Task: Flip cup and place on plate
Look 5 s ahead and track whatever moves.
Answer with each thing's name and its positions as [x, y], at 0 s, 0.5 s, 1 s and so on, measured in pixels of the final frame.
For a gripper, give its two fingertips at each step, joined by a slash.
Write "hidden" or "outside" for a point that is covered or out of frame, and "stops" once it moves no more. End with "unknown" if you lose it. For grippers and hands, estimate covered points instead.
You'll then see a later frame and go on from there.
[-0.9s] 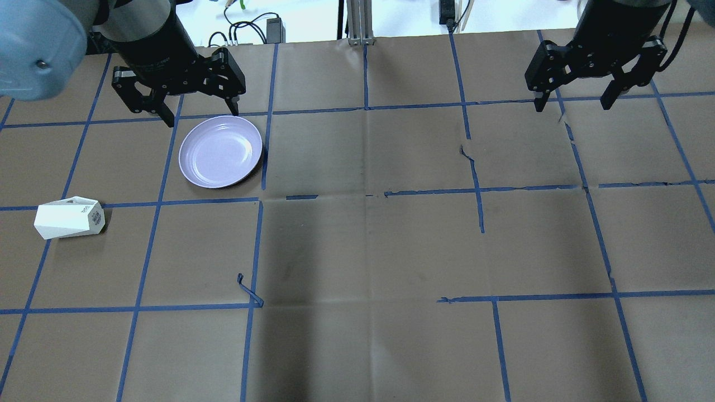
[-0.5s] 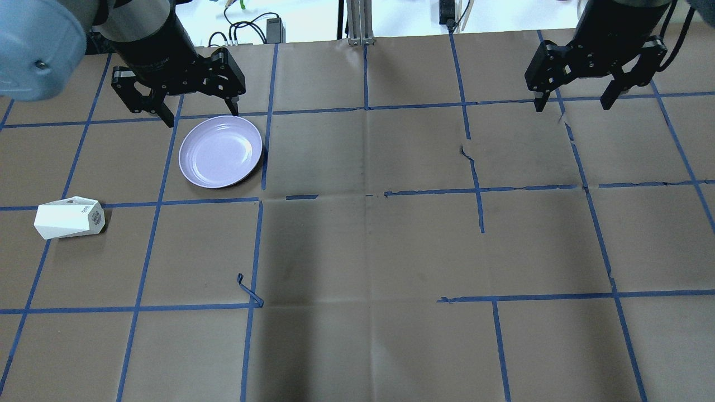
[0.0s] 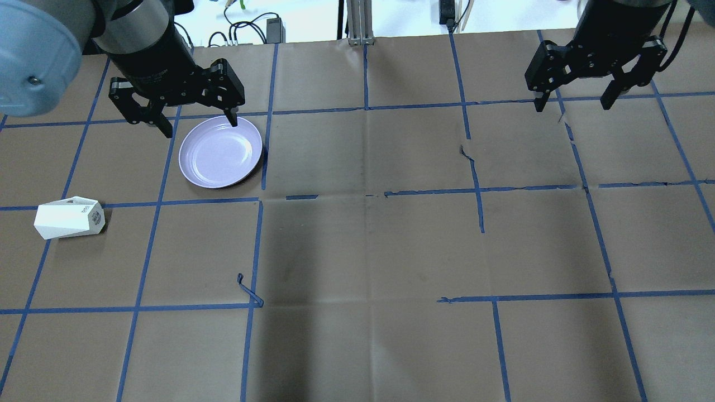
white faceted cup: [69, 218] [69, 218] [69, 218] [69, 218] [69, 218] [69, 218] [69, 218] [69, 218] [72, 212] [70, 207] [50, 184]
robot's left gripper: [173, 131]/[232, 121] [111, 118]/[169, 109] outside/[18, 129] outside outside outside [32, 218]/[15, 211] [56, 215]/[36, 207] [62, 203]/[45, 195] [58, 197]/[55, 196] [27, 172]/[26, 171]

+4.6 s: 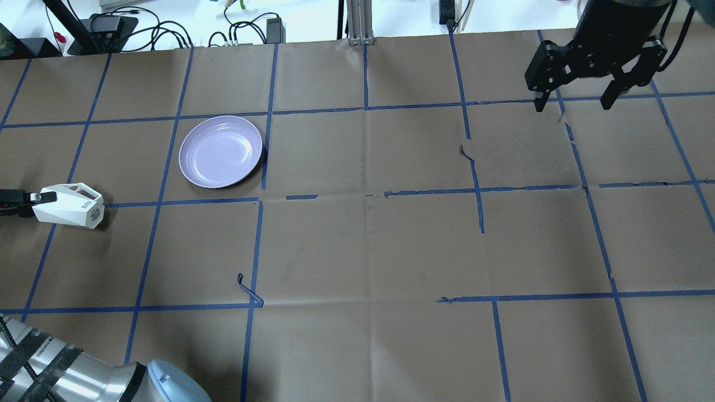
white faceted cup: [69, 205] [43, 175] [16, 145] [38, 117] [119, 97] [166, 98] [185, 118] [202, 136] [211, 142] stops
robot's left gripper: [55, 194]/[53, 194] [8, 158]/[7, 157] outside [23, 85]/[24, 83] [141, 64]/[144, 63] [189, 76]/[191, 76] [194, 107]/[196, 107] [213, 120]/[215, 120] [220, 131]/[227, 130] [197, 129]/[231, 124] [170, 129]/[219, 121]

